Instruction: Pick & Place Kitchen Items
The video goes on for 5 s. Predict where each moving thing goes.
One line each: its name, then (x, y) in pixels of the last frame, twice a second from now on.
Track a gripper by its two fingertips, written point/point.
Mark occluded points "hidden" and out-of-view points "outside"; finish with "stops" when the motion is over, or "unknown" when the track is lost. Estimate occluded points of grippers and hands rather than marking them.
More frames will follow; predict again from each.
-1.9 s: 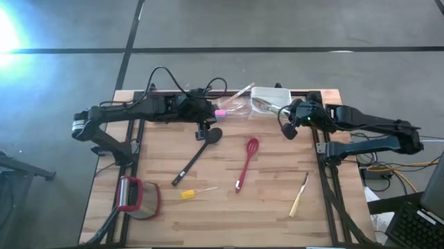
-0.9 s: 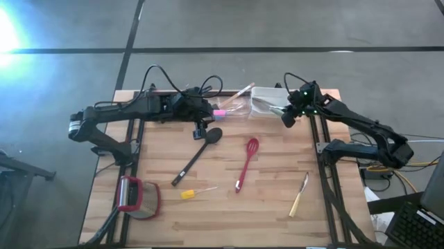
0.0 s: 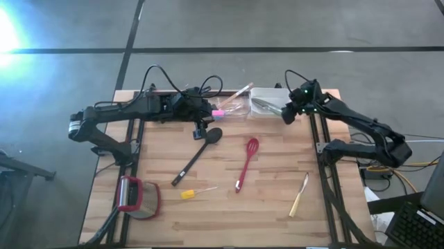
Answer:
black slotted spoon: (199, 154) (199, 154) (199, 154) (199, 154) (199, 154) (199, 154) (200, 154) (206, 156) (211, 150) (217, 142) (224, 137)
robot's left gripper: (212, 109)/(213, 119) (209, 111)/(211, 121) (196, 123)/(199, 132) (184, 147)/(189, 155) (175, 169)/(181, 175) (174, 174)/(180, 180) (174, 176)/(179, 182) (176, 177)/(178, 179) (171, 168)/(172, 172) (177, 144)/(178, 147) (182, 143)/(183, 147)
robot's right gripper: (281, 110)/(285, 107) (281, 113)/(283, 109) (280, 129)/(280, 125) (276, 131)/(276, 128) (271, 128)/(271, 125) (270, 128)/(270, 126) (270, 128)/(270, 125) (269, 126)/(269, 124) (267, 132)/(267, 130) (255, 137)/(254, 134) (238, 140)/(237, 132)

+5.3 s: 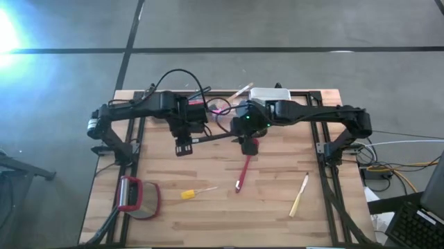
black slotted spoon: (230, 135) (232, 136) (240, 138) (242, 132) (260, 126) (248, 129) (241, 128) (240, 127) (240, 127) (214, 115) (189, 103)
robot's left gripper: (186, 140)/(187, 144) (187, 140)/(187, 143) (187, 135)/(188, 145) (189, 111)/(192, 123) (219, 104)/(223, 115) (233, 105)/(235, 119) (236, 105)/(235, 120) (241, 104)/(240, 116) (240, 109)/(240, 114) (220, 99)/(221, 104) (197, 90)/(197, 94)
robot's right gripper: (233, 141)/(231, 133) (230, 138)/(229, 135) (241, 139)/(241, 137) (244, 137)/(243, 134) (262, 128)/(262, 125) (245, 133)/(245, 130) (239, 131)/(239, 129) (239, 131)/(239, 128) (239, 130)/(239, 127) (248, 133)/(247, 123) (247, 137)/(246, 128)

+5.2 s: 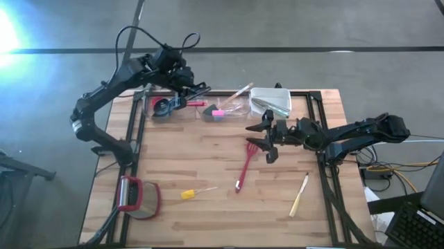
robot's left gripper: (195, 89)/(195, 93) (192, 90)/(192, 93) (192, 94)/(192, 97) (194, 96)/(194, 100) (192, 84)/(195, 95) (194, 87)/(196, 100) (188, 139)/(190, 153) (186, 170)/(192, 183) (182, 185)/(189, 196) (184, 188)/(191, 200) (183, 190)/(190, 201)

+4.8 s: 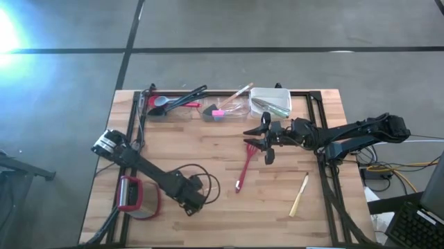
robot's left gripper: (184, 190)/(191, 201) (185, 191)/(188, 198) (190, 195)/(190, 195) (194, 171)/(194, 171) (204, 126)/(205, 127) (215, 103)/(215, 103) (214, 107)/(214, 107) (213, 106)/(213, 106) (213, 106)/(213, 107) (214, 102)/(217, 106) (221, 96)/(225, 103)
robot's right gripper: (244, 139)/(243, 134) (244, 139)/(243, 134) (244, 139)/(243, 134) (248, 145)/(247, 141) (253, 144)/(252, 140) (251, 142)/(251, 139) (252, 142)/(251, 139) (252, 142)/(251, 139) (252, 142)/(251, 139) (252, 142)/(251, 139) (259, 144)/(259, 142)

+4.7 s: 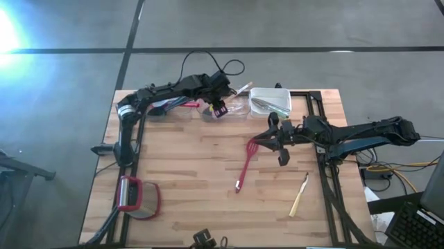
knife with cream handle: (299, 196) (299, 196) (299, 196) (299, 196) (299, 196) (299, 196) (298, 195) (298, 195) (292, 189) (299, 164) (291, 140)
robot's left gripper: (217, 98)/(220, 104) (220, 98)/(223, 105) (207, 102)/(211, 109) stops
robot's right gripper: (253, 141)/(253, 139) (264, 147)/(264, 146) (276, 169)/(276, 168) (292, 194)/(293, 193) (293, 211)/(298, 210) (286, 213)/(295, 211) (287, 212)/(295, 211) (290, 209)/(297, 208) (295, 205)/(297, 205) (306, 184)/(308, 183) (300, 146)/(302, 144)

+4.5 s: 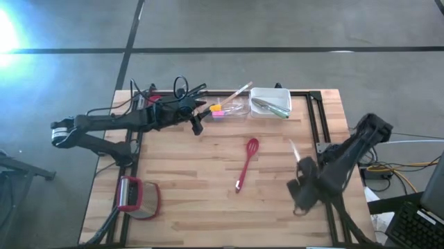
knife with cream handle: (300, 163) (291, 139) (282, 115) (275, 101) stops
robot's right gripper: (307, 181)/(309, 180) (300, 144)/(302, 142) (298, 123)/(300, 122) (295, 112)/(296, 110) (289, 111)/(290, 109) (283, 111)/(286, 107) (282, 114)/(286, 106) (265, 138)/(265, 130) (250, 162)/(246, 155) stops

